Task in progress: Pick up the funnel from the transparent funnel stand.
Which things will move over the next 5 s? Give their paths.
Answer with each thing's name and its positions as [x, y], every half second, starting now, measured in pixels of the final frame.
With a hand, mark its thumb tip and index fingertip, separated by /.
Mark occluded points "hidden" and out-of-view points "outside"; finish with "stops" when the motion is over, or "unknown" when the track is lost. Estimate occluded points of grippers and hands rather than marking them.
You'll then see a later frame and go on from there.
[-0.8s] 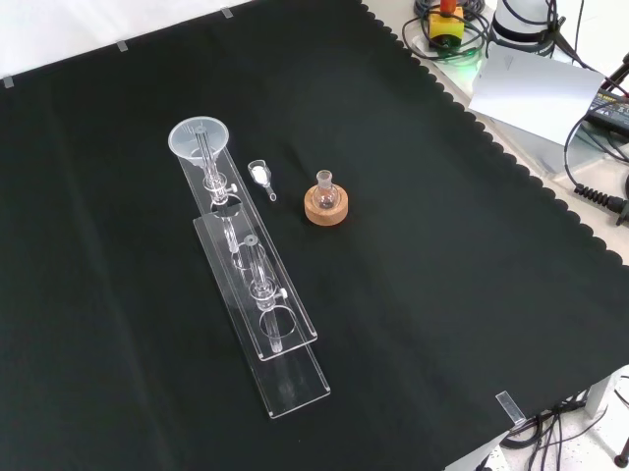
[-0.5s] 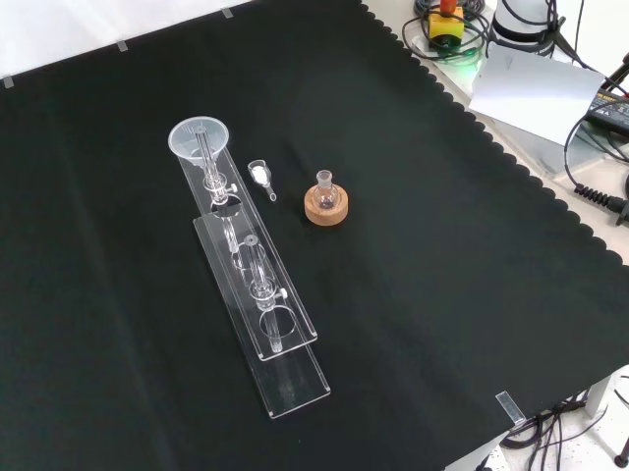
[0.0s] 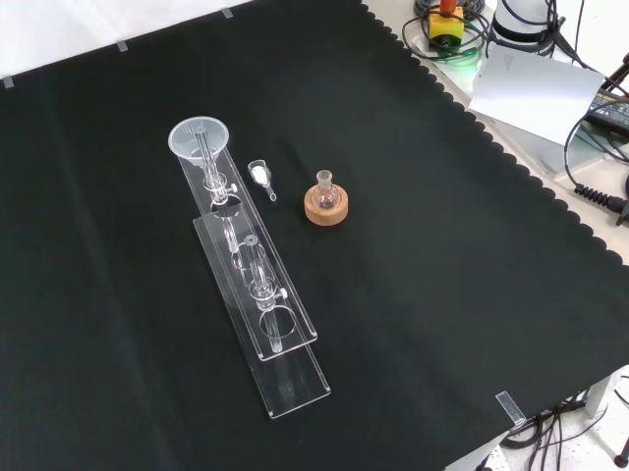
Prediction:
five-fingered robot hand: outside outside outside [259, 41]/[174, 26] [251, 83]/[162, 75] [247, 109]/[154, 108] [246, 123]/[150, 126] [245, 133]/[150, 137] [244, 142]/[150, 148] [244, 147]/[151, 155] [244, 148]/[155, 156]

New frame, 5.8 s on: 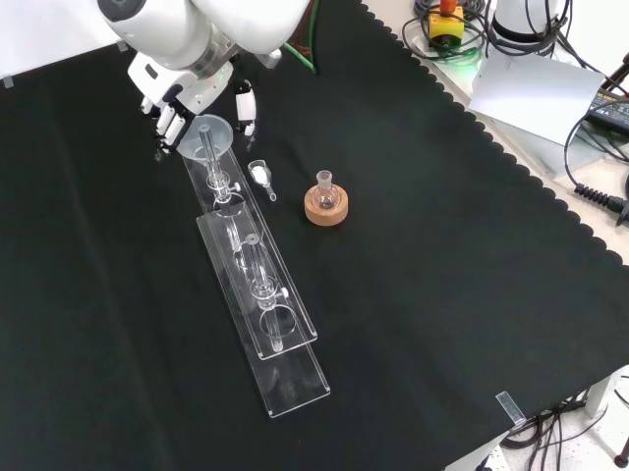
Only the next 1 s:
translucent plastic funnel: [204, 141] [207, 119] [209, 96]
five-fingered robot hand: [245, 148]/[162, 157] [247, 129]/[164, 132] [249, 109]/[165, 108]

